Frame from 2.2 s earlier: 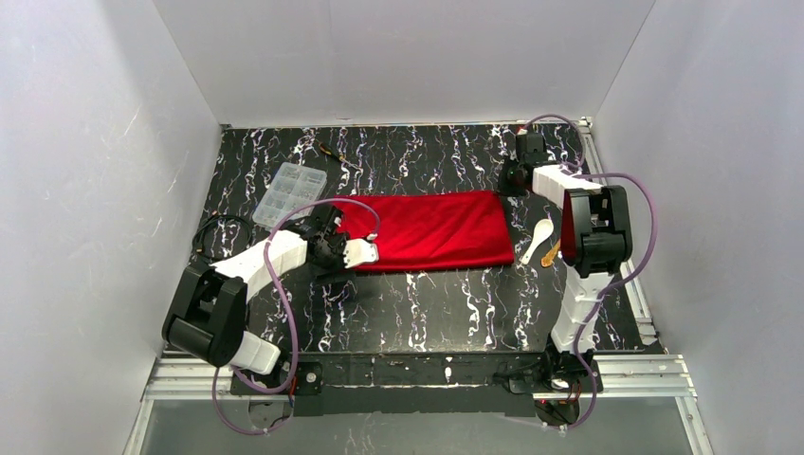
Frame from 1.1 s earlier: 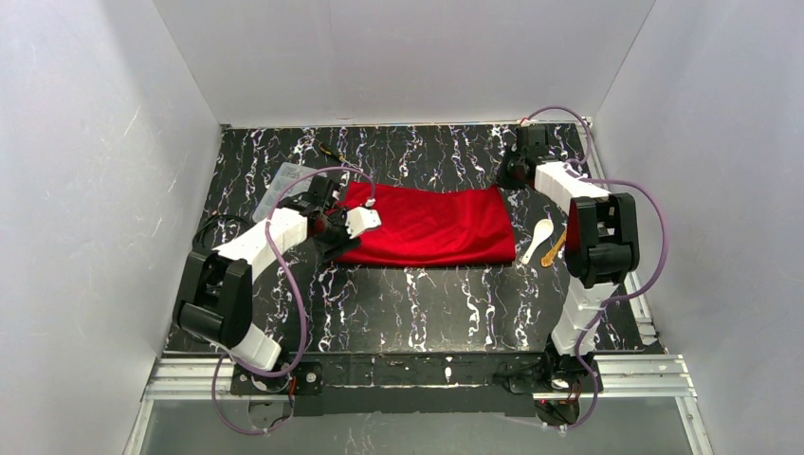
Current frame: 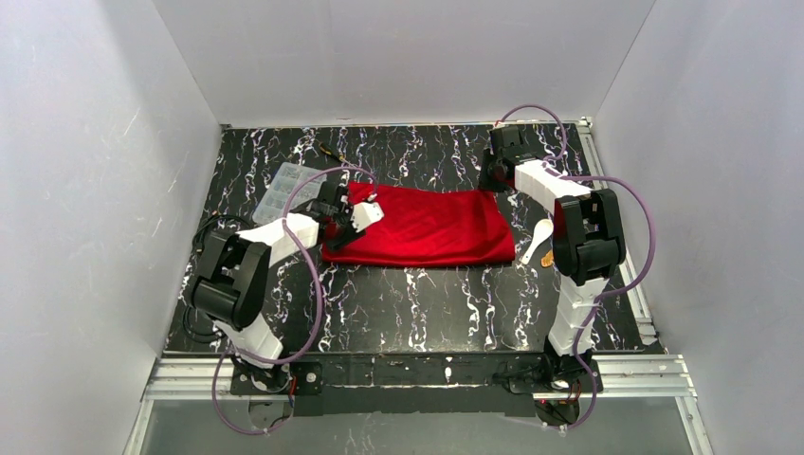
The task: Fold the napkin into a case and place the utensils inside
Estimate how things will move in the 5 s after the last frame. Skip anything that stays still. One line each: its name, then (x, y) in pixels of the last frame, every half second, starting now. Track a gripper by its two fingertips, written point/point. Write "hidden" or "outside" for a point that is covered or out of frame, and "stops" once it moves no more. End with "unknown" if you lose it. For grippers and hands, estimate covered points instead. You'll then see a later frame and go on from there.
left gripper: (334, 250)/(356, 238) (331, 212)/(347, 202) (334, 192)/(346, 186) (344, 200)/(354, 199) (344, 197)/(354, 196) (337, 194)/(347, 193) (334, 193)/(344, 192) (345, 193)/(355, 191) (343, 195)/(349, 193) (339, 196)/(344, 195) (335, 179)/(341, 178)

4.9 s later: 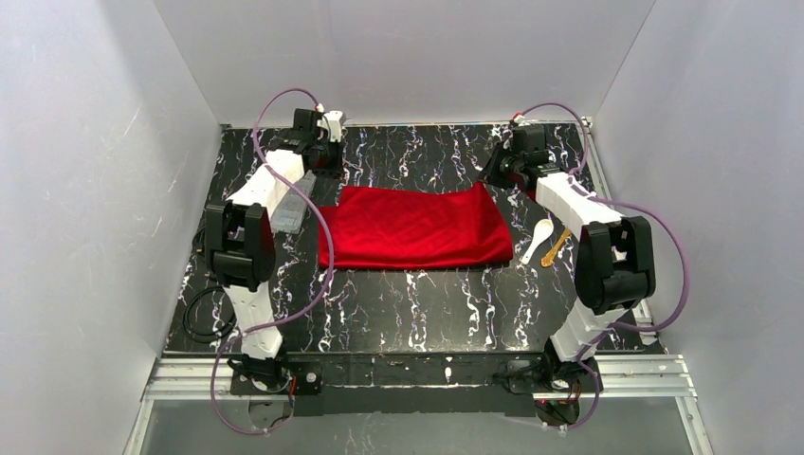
left gripper: (335, 177)/(342, 176) (332, 192)/(338, 191) (337, 192)/(344, 191) (343, 191)/(349, 190) (345, 191)/(351, 190) (343, 192)/(349, 191) (342, 191)/(347, 190) (335, 184)/(340, 181) (321, 227)/(327, 225) (340, 215)/(351, 215) (342, 211)/(352, 211)
right gripper: (479, 178)/(484, 182) (480, 180)/(485, 183) (479, 184)/(484, 188) (479, 188)/(484, 193) (478, 190)/(483, 194) (478, 189)/(483, 192) (479, 190)/(484, 194) (488, 178)/(493, 182) (489, 207)/(494, 211) (489, 219)/(494, 223) (488, 220)/(493, 224)

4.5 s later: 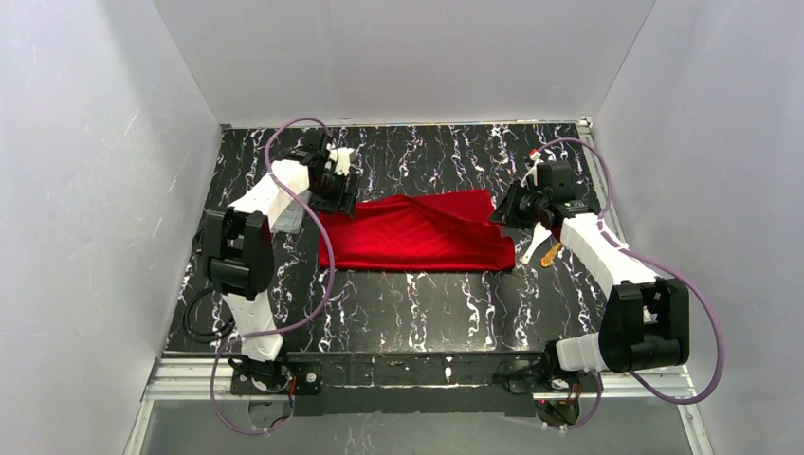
left gripper: (342, 214)/(353, 214) (342, 211)/(352, 210) (342, 208)/(352, 207) (348, 204)/(355, 202) (339, 207)/(345, 206) (330, 232)/(337, 230) (323, 234)/(330, 233) (325, 235)/(331, 233) (324, 233)/(332, 232) (325, 229)/(336, 229) (323, 226)/(336, 226)
right gripper: (489, 220)/(494, 224) (488, 220)/(493, 224) (488, 220)/(493, 224) (487, 219)/(492, 223) (490, 210)/(495, 214) (494, 209)/(499, 213) (494, 202)/(499, 206) (488, 191)/(493, 194) (483, 190)/(488, 194) (481, 188)/(486, 192) (479, 184)/(484, 186)

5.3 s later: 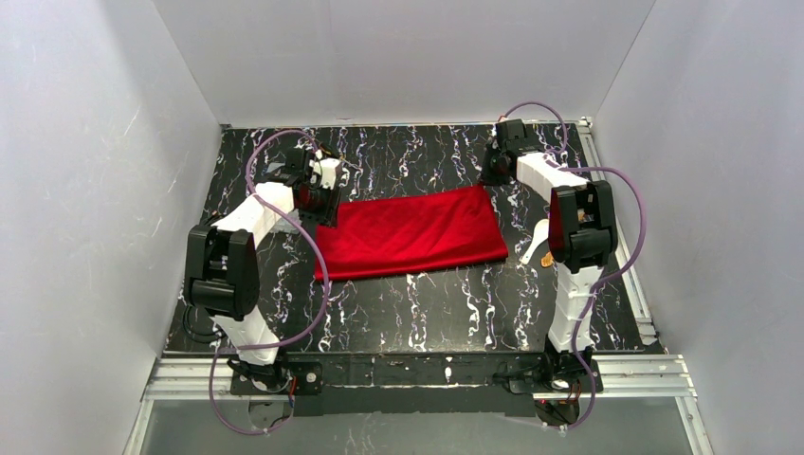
left gripper: (323, 226)/(335, 226) (327, 236)/(340, 239) (326, 241)/(340, 246) (335, 238)/(349, 243) (353, 235)/(365, 241) stops
right gripper: (479, 182)/(484, 185) (477, 185)/(489, 193) (477, 184)/(493, 193) (480, 187)/(495, 197) (484, 188)/(497, 198) (486, 188)/(498, 202) (486, 188)/(499, 202) (477, 190)/(491, 205) (471, 194)/(485, 206) (468, 197)/(481, 205) (465, 201)/(476, 205)

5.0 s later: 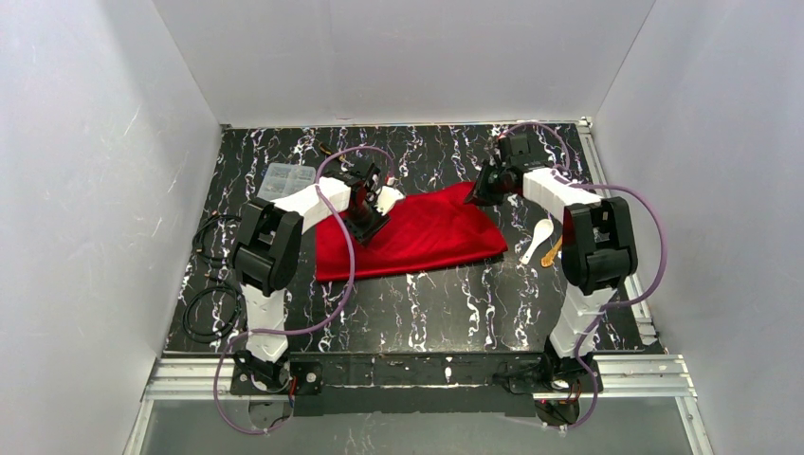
red cloth napkin: (408, 233) (399, 233) (383, 236) (372, 240) (368, 240) stops
left gripper: (357, 239)/(367, 245) (344, 226)/(357, 231) (322, 221)/(336, 225) (310, 230)/(322, 232) (305, 229)/(318, 232) (301, 229)/(314, 231) (301, 229)/(314, 231) (301, 229)/(314, 231) (300, 229)/(313, 231) (301, 231)/(314, 234) (308, 247)/(321, 252)
right gripper: (465, 201)/(476, 205) (439, 201)/(448, 206) (399, 204)/(408, 209) (364, 206)/(377, 211) (344, 211)/(364, 217) (338, 214)/(364, 221) (402, 210)/(422, 216) (385, 220)/(406, 226) (380, 228)/(401, 233) (361, 232)/(382, 234) (373, 232)/(393, 231)

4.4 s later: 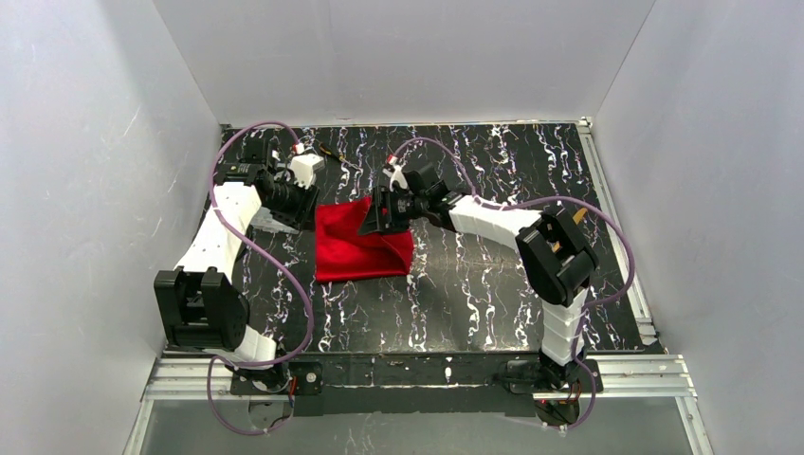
left gripper: (300, 229)/(313, 231) (307, 245)/(320, 250) (314, 261)/(327, 269) (325, 281)/(345, 279) (329, 290)/(350, 285) (332, 288)/(352, 283) (324, 283)/(347, 279) (325, 291)/(346, 287) (319, 281)/(343, 275) (328, 269)/(349, 260) (328, 278)/(349, 269)
right gripper: (359, 233)/(381, 234) (371, 232)/(392, 232) (383, 231)/(402, 230) (395, 224)/(412, 223) (396, 232)/(413, 232) (399, 268)/(417, 270) (393, 255)/(411, 256) (385, 267)/(405, 272) (388, 261)/(407, 264) (372, 209)/(391, 215) (381, 195)/(399, 202)

